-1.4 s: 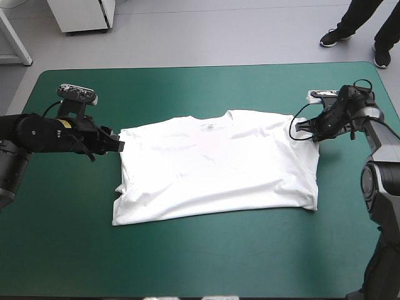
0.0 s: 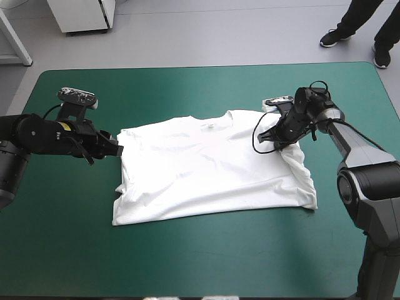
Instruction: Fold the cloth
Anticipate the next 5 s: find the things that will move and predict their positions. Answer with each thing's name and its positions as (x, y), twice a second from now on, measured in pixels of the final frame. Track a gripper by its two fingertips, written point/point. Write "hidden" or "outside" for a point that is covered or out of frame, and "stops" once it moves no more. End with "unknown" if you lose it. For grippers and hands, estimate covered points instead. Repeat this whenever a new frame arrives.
white T-shirt: (214, 166) (214, 166) (214, 166) (214, 166) (214, 166) (214, 166) (214, 166) (213, 169) (212, 174) (214, 171) (219, 166)
left gripper: (123, 152)/(118, 143) (124, 176)/(119, 166) (126, 201)/(120, 189) (131, 216)/(124, 203) (140, 214)/(133, 203) (139, 215)/(140, 210) (139, 215)/(140, 211) (134, 217)/(135, 212) (121, 217)/(123, 213) (118, 201)/(119, 196) (131, 169)/(132, 165)
right gripper: (277, 149)/(275, 146) (289, 163)/(287, 158) (301, 176)/(299, 171) (309, 189)/(308, 182) (312, 199)/(311, 192) (312, 206)/(308, 197) (307, 209)/(304, 202) (306, 209)/(304, 204) (312, 201)/(310, 196) (299, 182)/(298, 176) (282, 145)/(281, 140)

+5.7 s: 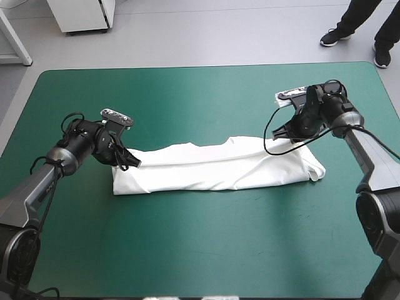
white T-shirt: (220, 166) (220, 166) (220, 166) (220, 166) (220, 166) (220, 166) (218, 166) (216, 165) (215, 161) (214, 157) (210, 154)
left gripper: (139, 166)/(140, 162) (170, 171)/(172, 167) (202, 176)/(205, 172) (213, 177)/(216, 173) (216, 175)/(220, 171) (217, 175)/(220, 170) (217, 175)/(220, 171) (216, 175)/(219, 171) (216, 175)/(219, 171) (215, 175)/(218, 170) (205, 164)/(208, 160)
right gripper: (294, 142)/(291, 137) (309, 151)/(307, 145) (323, 160)/(323, 153) (326, 162)/(322, 149) (319, 153)/(317, 137) (308, 157)/(309, 138) (302, 160)/(298, 143) (298, 159)/(291, 145) (295, 149)/(292, 139) (292, 136)/(291, 128) (284, 124)/(283, 118)

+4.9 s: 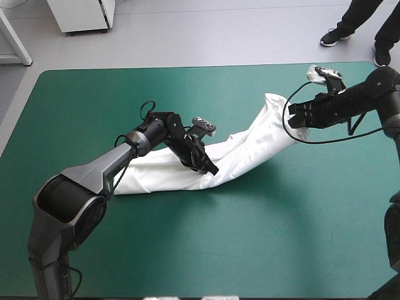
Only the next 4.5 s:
white T-shirt: (214, 154) (195, 155) (182, 160) (172, 167) (171, 168) (171, 168) (171, 168) (171, 168) (172, 168) (221, 158)
left gripper: (214, 174)/(217, 170) (163, 121)/(165, 116) (129, 105)/(130, 100) (98, 96)/(99, 91) (94, 99)/(95, 93) (85, 114)/(86, 108) (82, 120)/(84, 113) (84, 118)/(86, 112) (85, 118)/(87, 111) (88, 115)/(90, 109)
right gripper: (291, 125)/(290, 119) (254, 118)/(254, 112) (205, 138)/(205, 132) (152, 163)/(152, 157) (139, 167)/(137, 162) (189, 141)/(187, 131) (214, 144)/(212, 130) (213, 159)/(211, 142) (215, 164)/(212, 151) (264, 158)/(261, 150)

